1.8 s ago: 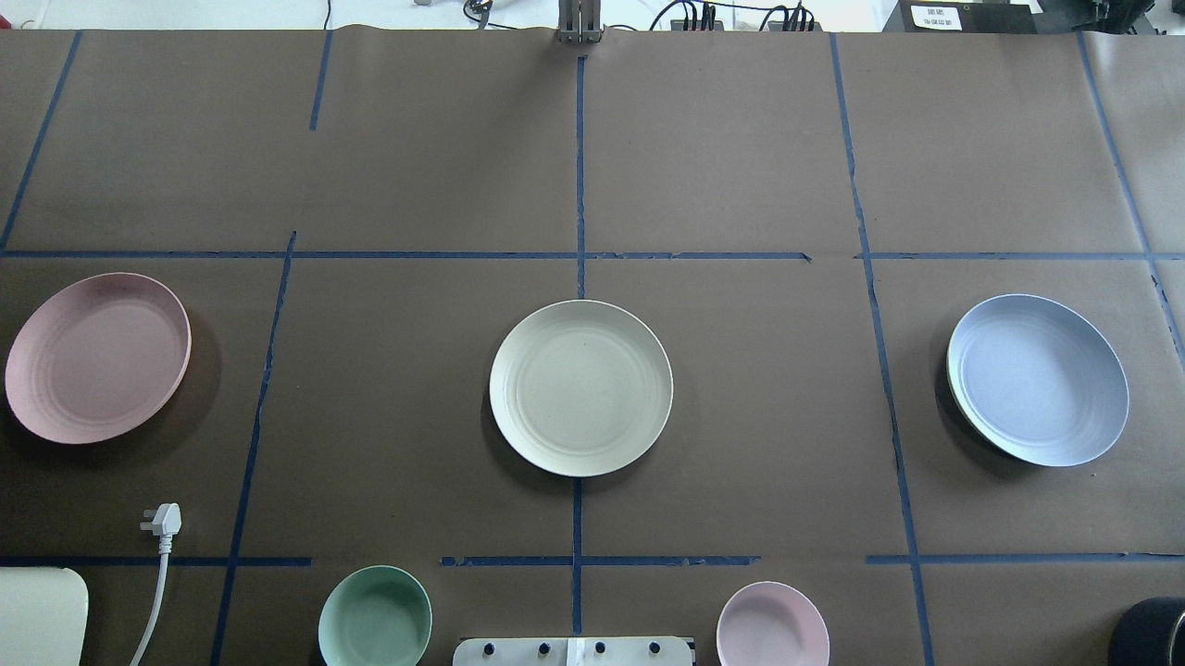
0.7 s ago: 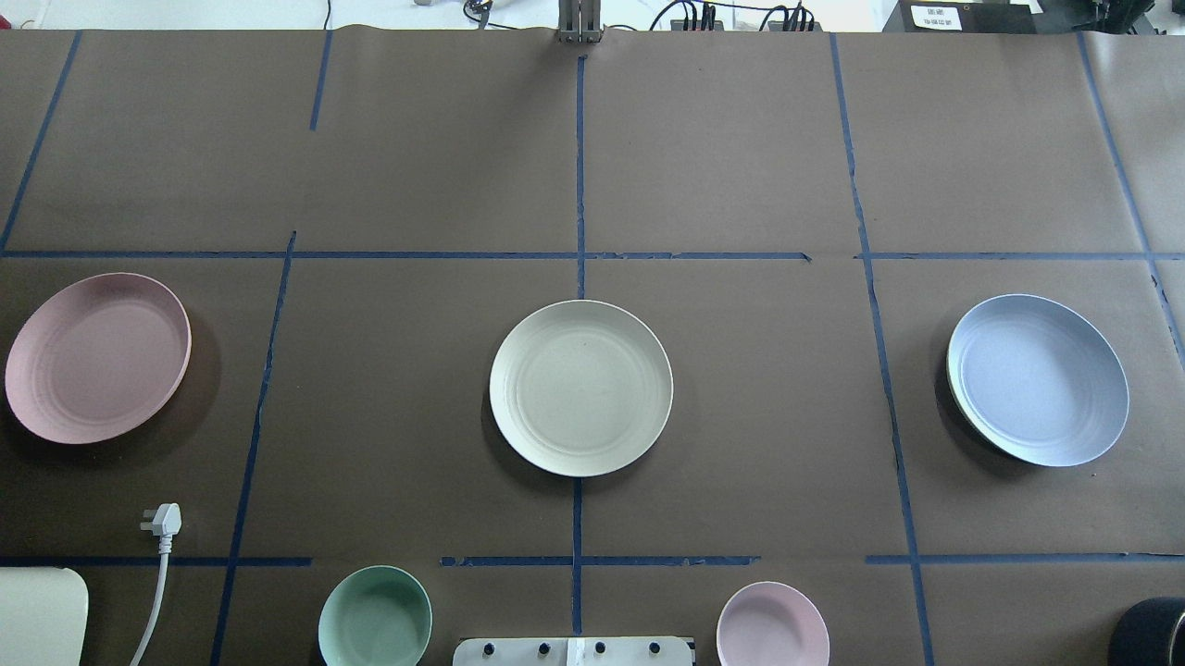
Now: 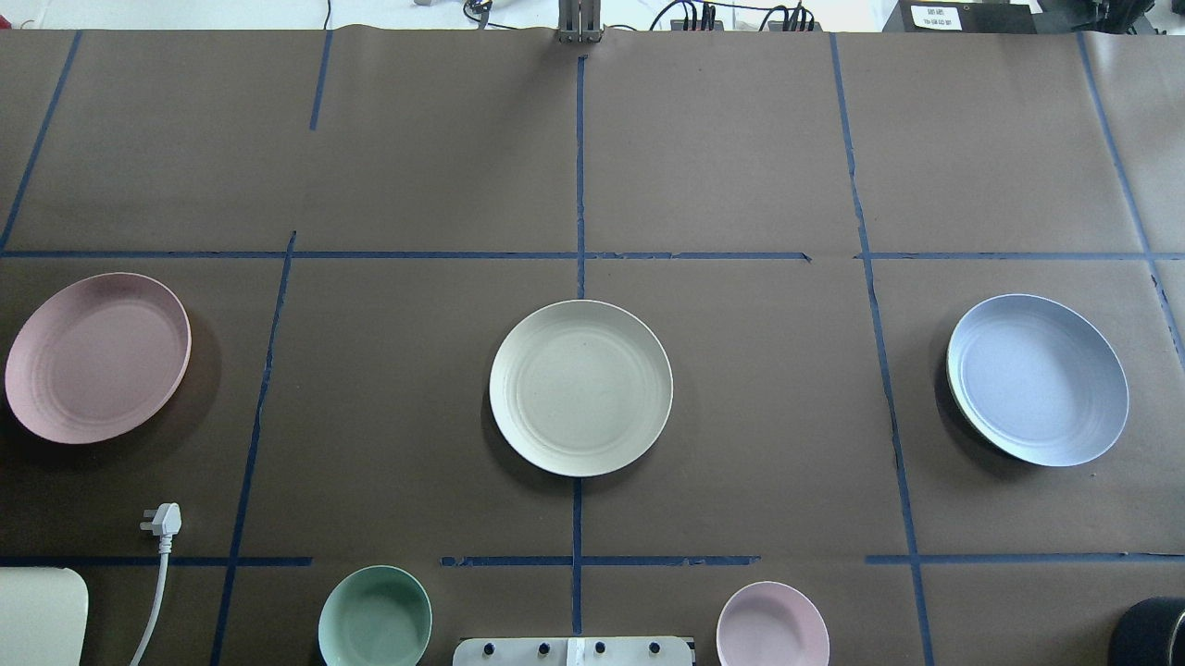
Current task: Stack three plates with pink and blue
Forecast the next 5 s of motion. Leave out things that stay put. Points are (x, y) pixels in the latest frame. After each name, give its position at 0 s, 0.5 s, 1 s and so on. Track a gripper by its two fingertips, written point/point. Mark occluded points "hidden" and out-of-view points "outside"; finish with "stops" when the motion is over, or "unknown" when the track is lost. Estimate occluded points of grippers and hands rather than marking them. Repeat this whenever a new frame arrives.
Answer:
pink plate: (98, 357) (98, 357) (106, 367) (178, 330) (283, 290) (443, 314) (583, 371) (583, 385) stops
robot's left gripper: outside outside/(48, 365) (36, 377)/(56, 377) (94, 365)/(98, 364) (252, 307)/(255, 305) (426, 342)/(429, 341) (501, 403)/(505, 402) (500, 412)/(509, 409) (404, 371)/(472, 362) (162, 269)/(229, 291) outside

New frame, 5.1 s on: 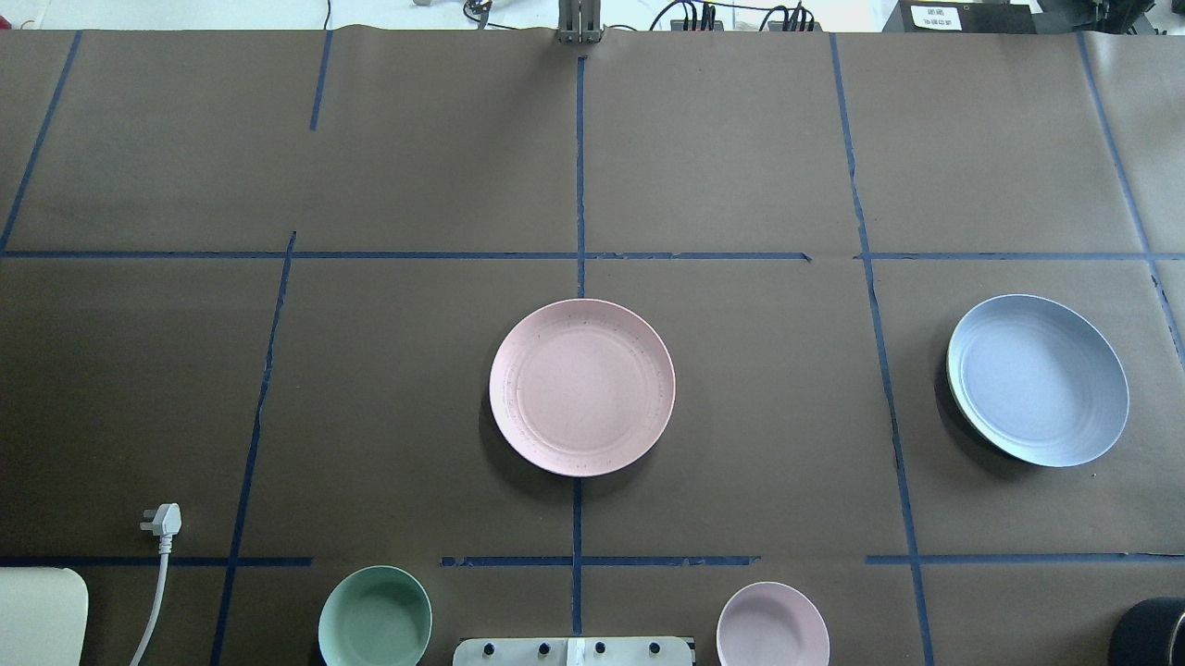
blue plate: (1039, 379) (1039, 379) (1039, 379) (1037, 379) (1025, 378) (1004, 379) (951, 333) (820, 337) (668, 355) (590, 372) (584, 381)
robot's right gripper: outside outside (1132, 361)/outside (1092, 374)/(1141, 381) (1088, 373)/(1102, 375) (1085, 376)/(1087, 376) (1010, 318)/(1013, 319) (822, 289)/(825, 290) (700, 353)/(703, 354) (677, 387)/(680, 388) (666, 356)/(710, 368)

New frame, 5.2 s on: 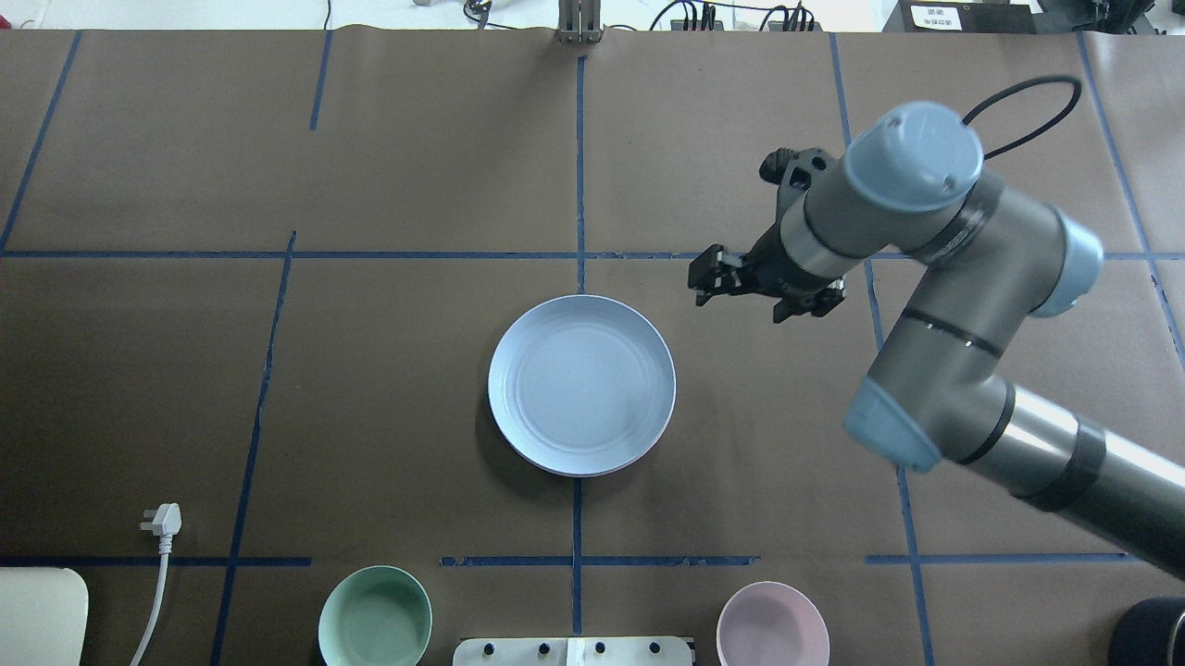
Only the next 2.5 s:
robot's right gripper: (700, 304)/(767, 319) (962, 218)/(1029, 214) outside outside outside outside

